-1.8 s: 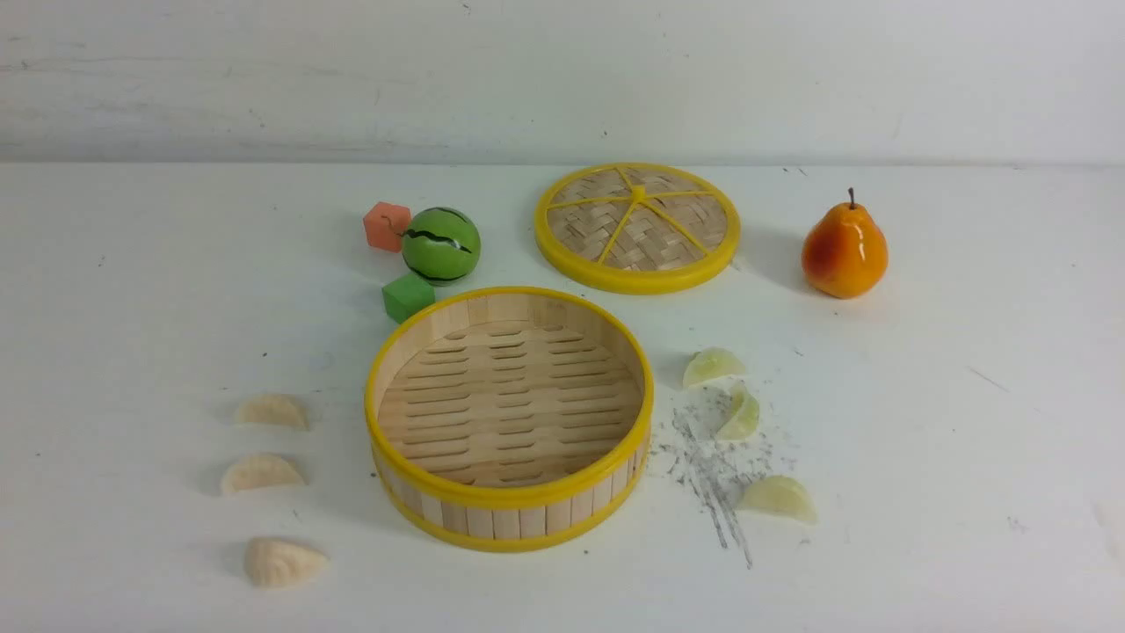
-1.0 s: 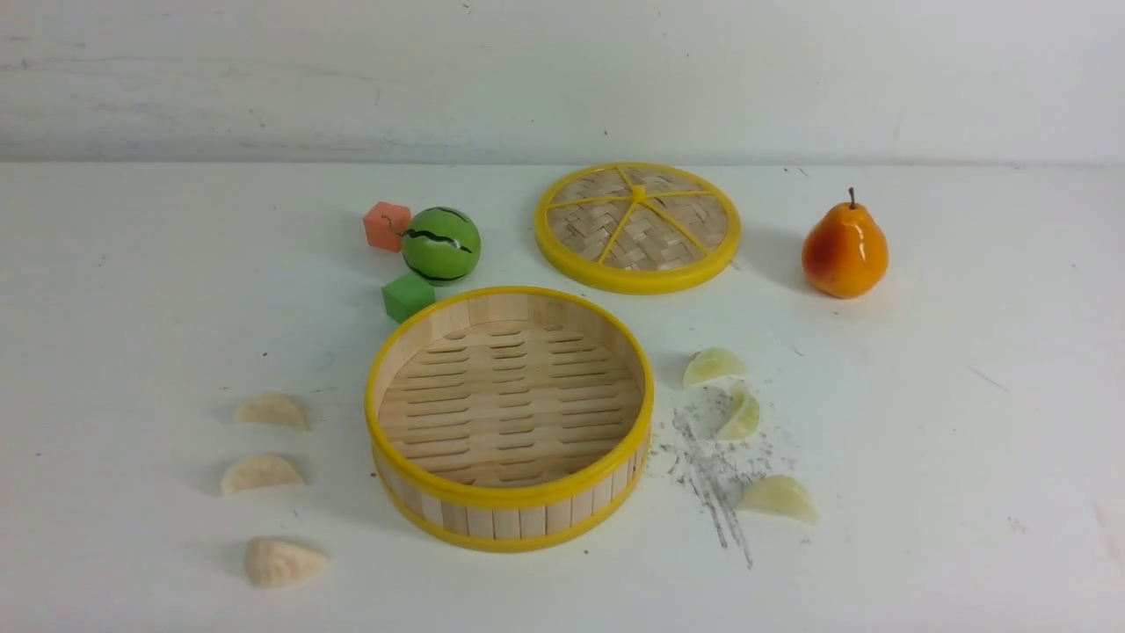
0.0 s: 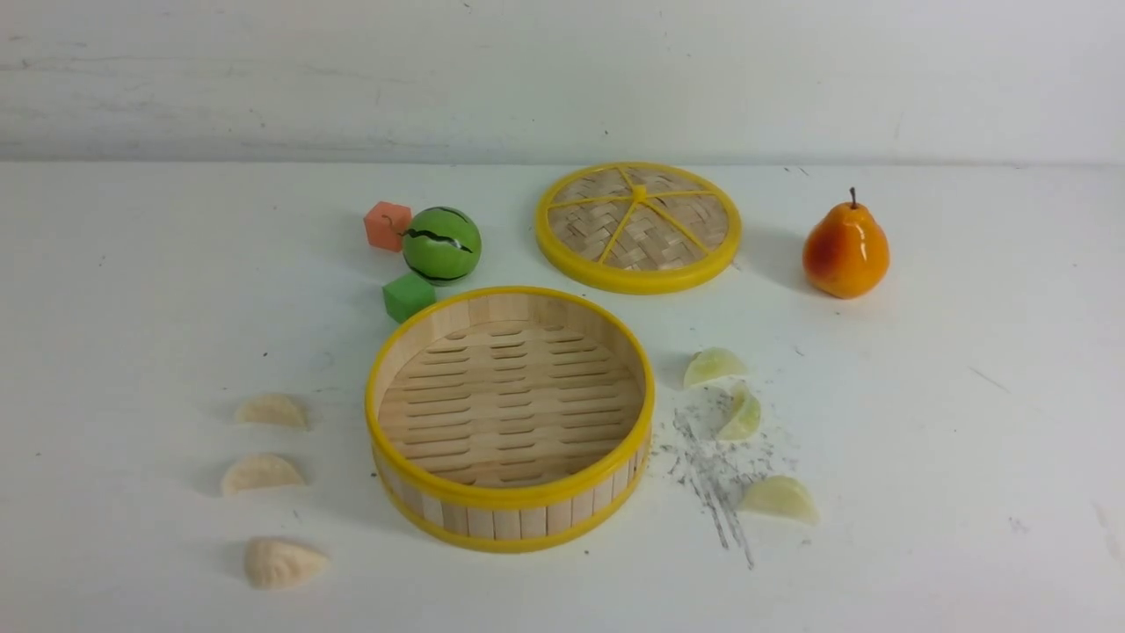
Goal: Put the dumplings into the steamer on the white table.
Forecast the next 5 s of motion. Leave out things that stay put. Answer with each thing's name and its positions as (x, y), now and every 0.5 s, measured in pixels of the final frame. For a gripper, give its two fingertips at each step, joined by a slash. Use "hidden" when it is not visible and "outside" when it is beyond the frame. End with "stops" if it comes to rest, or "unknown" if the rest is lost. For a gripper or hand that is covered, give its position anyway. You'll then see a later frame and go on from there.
white dumpling: (272, 411) (272, 411) (272, 411) (272, 411) (272, 411) (274, 413) (277, 416) (312, 363) (412, 363) (468, 385) (471, 381)
robot's left gripper: outside outside (19, 329)/(19, 329) (284, 571)/(284, 571) (280, 379)/(283, 378) (244, 380)/(307, 344) (268, 413)/(316, 380) (279, 397)/(300, 390) (454, 310)/(477, 308) (468, 376)/(504, 369) (284, 316)/(347, 324)
robot's right gripper: outside outside outside (952, 579)/(954, 578) outside outside outside outside outside stops

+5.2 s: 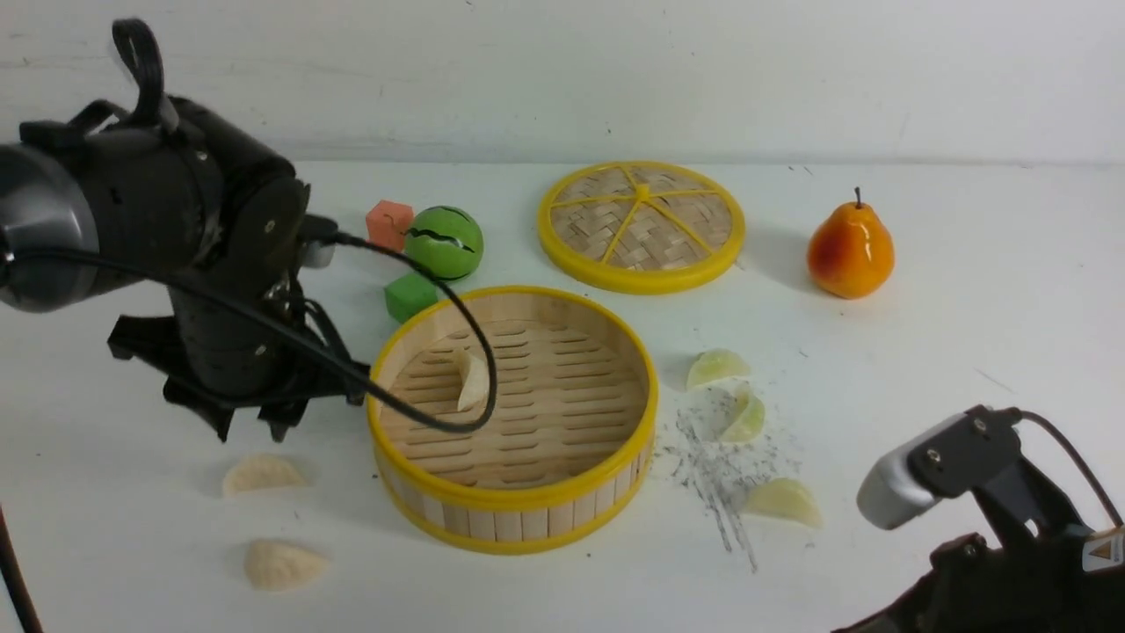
white dumpling: (262, 473) (258, 471) (255, 479) (253, 479) (255, 480) (287, 427) (423, 383) (505, 378) stops
robot's left gripper: (242, 404)/(293, 414) (265, 438)/(303, 448) (242, 419)/(292, 419) (219, 430)/(271, 432) (239, 477)/(289, 464) (253, 465)/(283, 460) (492, 303)/(520, 300) (507, 373)/(535, 369) (498, 337)/(541, 330) (352, 345)/(407, 335) (256, 545)/(312, 516)

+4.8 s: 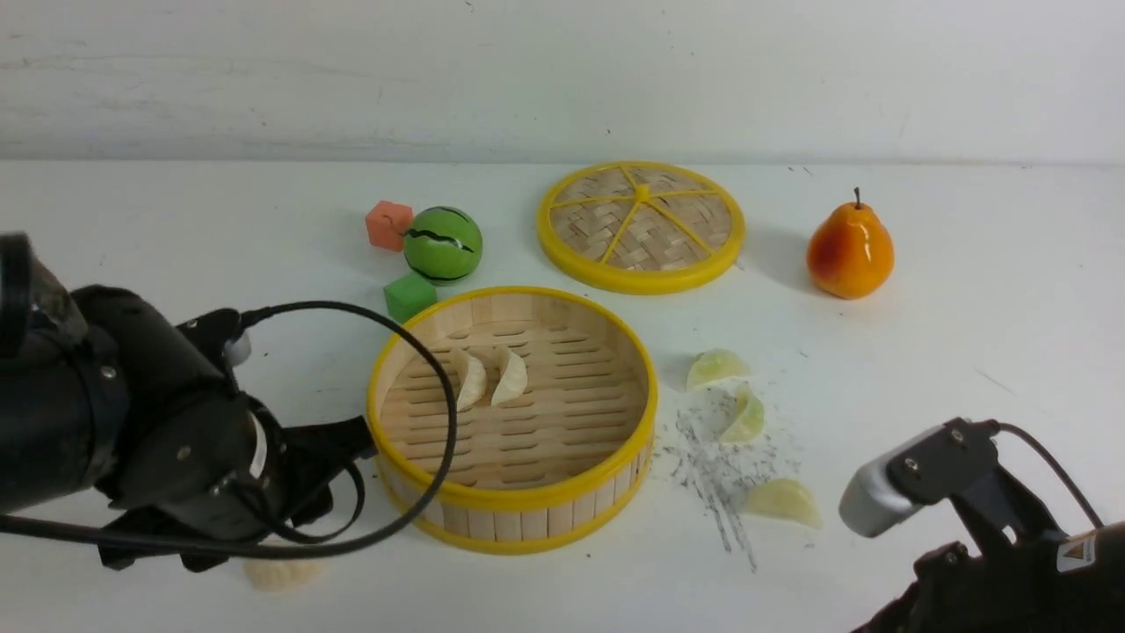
white dumpling: (283, 563) (283, 571) (284, 571) (283, 557) (387, 392) (510, 351) (548, 381) (557, 377) stops
robot's left gripper: (265, 528)/(319, 504) (260, 577)/(316, 548) (264, 549)/(299, 537) (277, 530)/(314, 525) (336, 370)/(373, 368) (538, 325)/(567, 334) (574, 359)/(598, 376) (570, 339)/(603, 355) (500, 83)/(519, 88) outside outside
robot's right gripper: outside outside outside outside outside outside outside outside outside (764, 469)/(811, 461) (704, 347)/(753, 321)

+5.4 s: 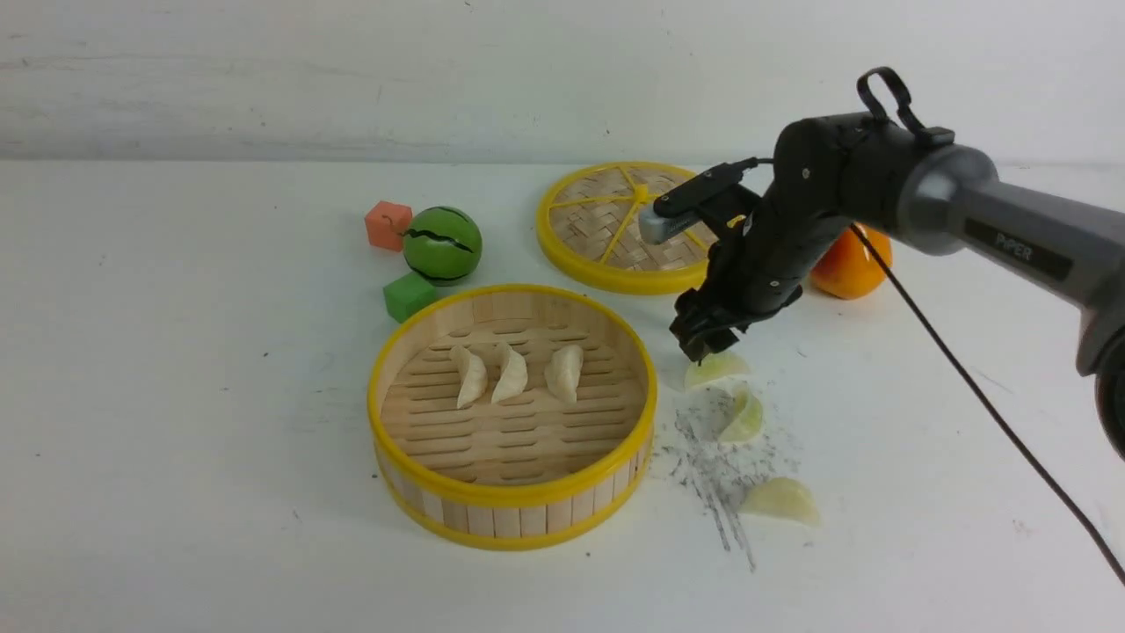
pale green dumpling: (715, 368) (723, 366) (724, 368) (728, 372) (740, 380) (745, 384) (707, 315) (631, 280) (495, 434) (483, 445) (483, 445)
robot's left gripper: outside outside outside outside outside outside outside outside outside outside (27, 575)/(30, 576)
robot's right gripper: (692, 353)/(734, 324) (732, 370)/(767, 355) (714, 359)/(736, 336) (701, 371)/(709, 351) (710, 369)/(730, 329) (722, 386)/(736, 354) (729, 346)/(738, 329) (586, 269)/(607, 263) (470, 435)/(494, 423) (441, 368)/(499, 332) (748, 309)/(797, 287)

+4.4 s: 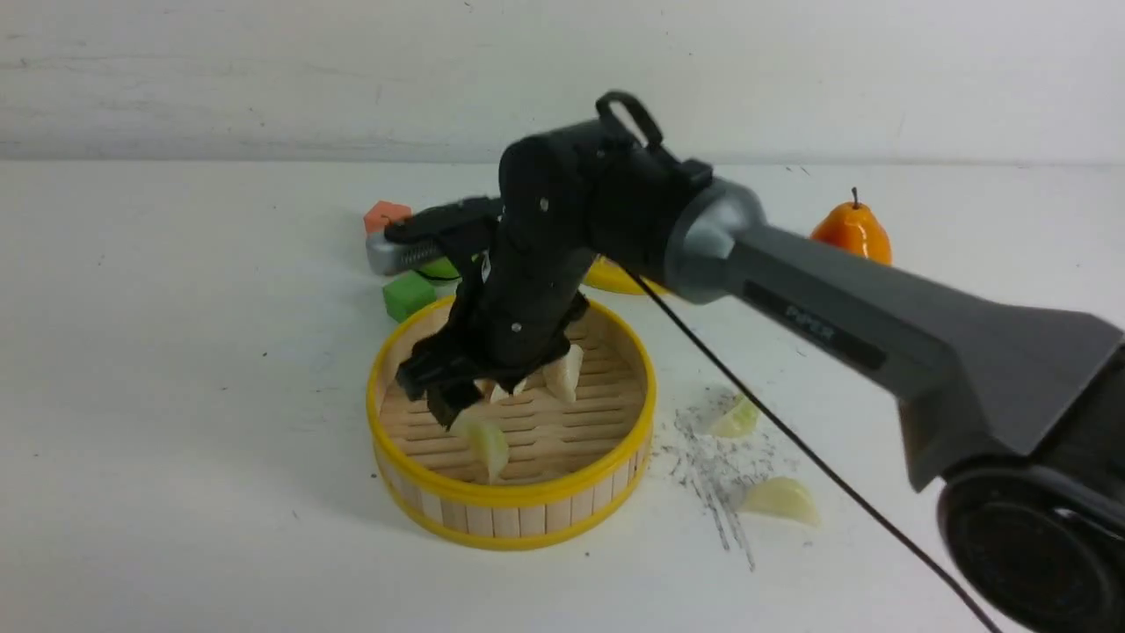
pale green dumpling: (735, 415) (735, 415) (735, 415) (735, 415) (735, 415) (735, 415) (735, 415) (735, 415) (735, 415) (734, 396) (733, 365)
pale green dumpling: (779, 499) (779, 499) (779, 499) (793, 515) (705, 422) (574, 404) (532, 444) stops
robot's left gripper: outside (10, 576)/(12, 577) (35, 568)/(39, 569) (32, 563)/(37, 564) (31, 563)/(37, 564) (26, 560)/(35, 562) stops
robot's right gripper: (436, 414)/(493, 384) (717, 228)/(772, 204) (765, 489)/(794, 452) (757, 508)/(771, 488) (742, 425)/(757, 413) (495, 372)/(512, 361) (501, 421)/(518, 412) (549, 339)/(596, 325) (721, 391)/(762, 387) (714, 420)/(748, 414) (724, 384)/(745, 378)

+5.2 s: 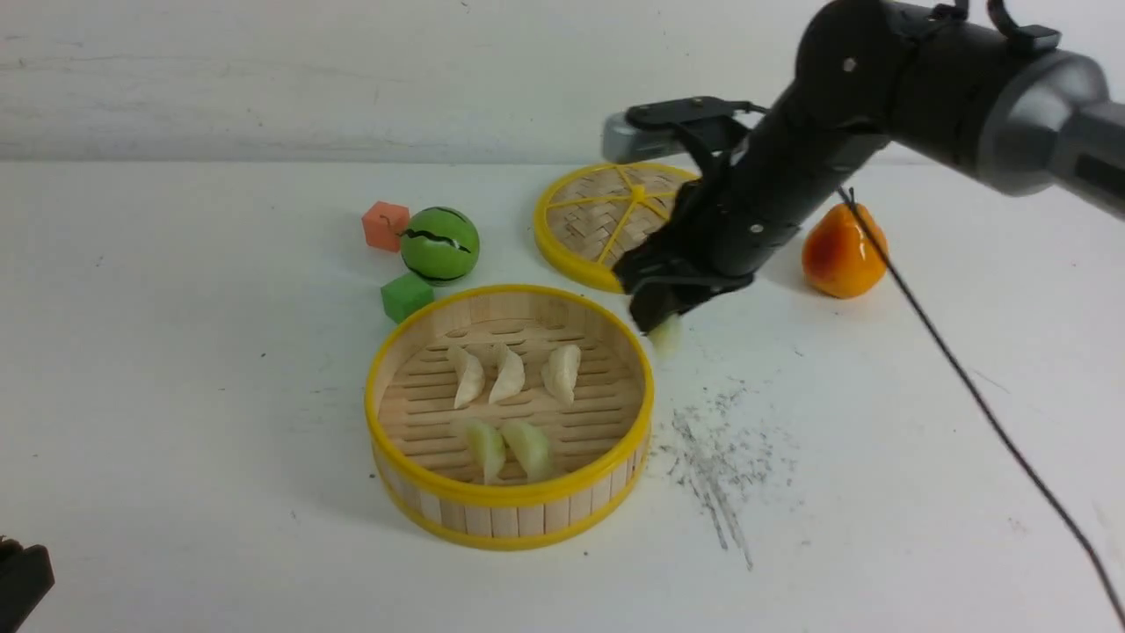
pale green dumpling: (664, 329) (582, 434) stops
robot's right gripper: (639, 321)/(660, 314) (559, 427)/(580, 416) (588, 310)/(623, 290) (938, 169)/(938, 169) (1029, 457)/(1031, 455) (1015, 572)/(1017, 569) outside outside outside stops

